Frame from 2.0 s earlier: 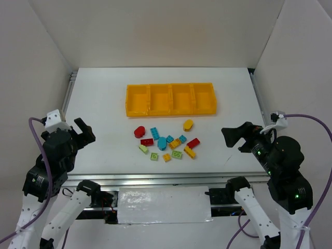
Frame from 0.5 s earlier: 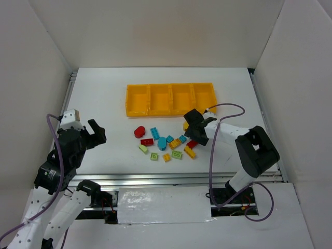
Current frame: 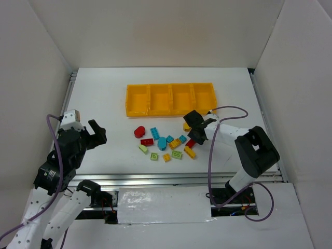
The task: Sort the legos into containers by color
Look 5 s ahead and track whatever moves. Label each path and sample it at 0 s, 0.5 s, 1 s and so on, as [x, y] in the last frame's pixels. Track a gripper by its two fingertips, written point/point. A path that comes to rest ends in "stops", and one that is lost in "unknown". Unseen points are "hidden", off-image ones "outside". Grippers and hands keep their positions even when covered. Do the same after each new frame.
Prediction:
red rectangular brick: [192, 143] [193, 125] [204, 92] [204, 99] hidden [202, 100] stops
red rounded brick: [140, 132] [140, 132] [140, 132] [140, 132] [140, 132] [140, 132] [141, 130] [141, 130] [139, 130] [139, 129] [142, 123]
robot's left gripper: [85, 134]/[104, 129] [86, 134]/[105, 129] [88, 134]/[107, 129] [91, 133]/[110, 129] [106, 130]/[124, 127] [126, 133]/[141, 132] [132, 128]/[144, 127] [133, 127]/[147, 127] [134, 129]/[146, 129] [136, 128]/[144, 128] [134, 122]/[143, 123]
robot's right gripper: [193, 137]/[199, 141] [197, 117]/[202, 121] [207, 84]/[213, 86] [203, 81]/[216, 85] [178, 103]/[196, 105] [177, 132]/[192, 131] [177, 135]/[191, 133] [177, 136]/[191, 135] [177, 137]/[191, 135] [176, 137]/[191, 135] [172, 131]/[187, 132]

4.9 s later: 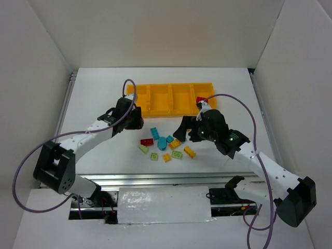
red rounded brick: [140, 122] [153, 127] [158, 130] [165, 123] [198, 93] stops
robot's left gripper: [134, 124]/[142, 124] [147, 129]/[154, 132] [153, 130]/[159, 134] [148, 127]/[161, 134] [121, 126]/[139, 127] [112, 136]/[131, 137] [103, 136]/[122, 134] [95, 136]/[115, 132] [95, 136]/[115, 132] [121, 140]/[139, 138] [137, 141]/[153, 140]
robot's right gripper: [174, 134]/[189, 133] [158, 117]/[171, 121] [151, 125]/[162, 129] [155, 127]/[159, 129] [198, 89]/[203, 93] [202, 82]/[213, 88] [179, 92]/[196, 96] [141, 136]/[157, 132] [139, 133]/[157, 136] [167, 122]/[185, 129] [189, 126]/[206, 133]

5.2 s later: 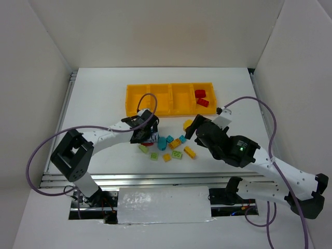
red rectangular brick: [147, 142] [147, 142] [147, 142] hidden [156, 136] [167, 145] [170, 138] [187, 120] [207, 94] [204, 96] hidden
robot's left gripper: [139, 142]/[154, 141] [140, 143]/[153, 142] [141, 141]/[153, 141] [142, 133]/[155, 133] [158, 136]/[167, 145] [166, 142]/[171, 155] [165, 137]/[172, 153] [138, 121]/[156, 127] [118, 134]/[137, 136] [117, 142]/[136, 142] [110, 140]/[130, 141]
robot's right gripper: [188, 128]/[206, 135] [187, 131]/[205, 137] [188, 131]/[206, 137] [193, 127]/[209, 135] [172, 123]/[186, 127] [157, 145]/[169, 145] [164, 146]/[168, 146] [187, 121]/[191, 123] [205, 89]/[209, 91] [197, 87]/[212, 93] [179, 110]/[196, 115]

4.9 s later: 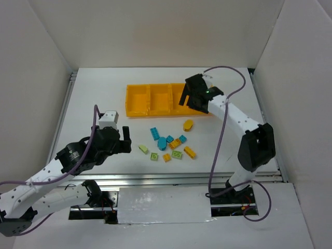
yellow rounded brick: [188, 125] [188, 125] [188, 125] hidden [183, 103] [179, 100] stops
long narrow yellow brick: [190, 152] [190, 152] [190, 152] [190, 152] [190, 152] [190, 152] [190, 152] [190, 152] [190, 152] [192, 153] [185, 126]
robot's right gripper: [185, 104]/[201, 110] [182, 123]/[196, 128] [184, 125]/[192, 127] [177, 113]/[186, 116] [177, 92]/[187, 94] [180, 104]/[198, 106] [191, 141]/[206, 142] [185, 148]/[198, 148] [186, 152]/[196, 152] [190, 151]/[195, 152] [180, 117]/[185, 118]

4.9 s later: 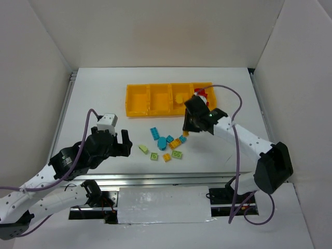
long narrow yellow brick: [186, 131] [182, 96] [185, 103] [185, 103] [185, 103] [185, 103] [185, 103] [185, 103] hidden hidden [185, 103]
yellow rectangular studded brick: [175, 144] [175, 144] [175, 144] [175, 144] [175, 144] [175, 144] [175, 144] [176, 142] [175, 118] [178, 105] [182, 92]
robot's right gripper: [184, 128]/[189, 129] [181, 94]/[185, 94] [178, 93]/[192, 94] [168, 137]/[182, 134] [167, 148]/[181, 143] [168, 149]/[182, 144] [168, 148]/[182, 142] [170, 146]/[181, 141] [169, 117]/[182, 115] [174, 85]/[187, 86] [173, 85]/[191, 85]

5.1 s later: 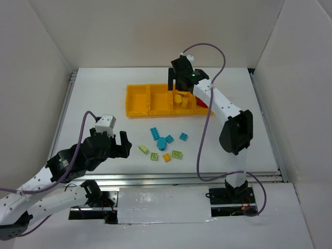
small yellow square brick: [167, 157] [167, 157] [167, 157] [167, 157] [167, 158] [168, 153] [177, 116] [184, 88] hidden [185, 95] [185, 95]
robot's right gripper: [173, 88]/[190, 88] [155, 147]/[172, 141] [158, 157]/[168, 153] [160, 155]/[170, 150] [161, 156]/[169, 152] [163, 156]/[169, 153] [175, 107]/[182, 107] [176, 85]/[191, 85] [175, 109]/[193, 109] [169, 146]/[186, 146] [167, 153]/[183, 154]

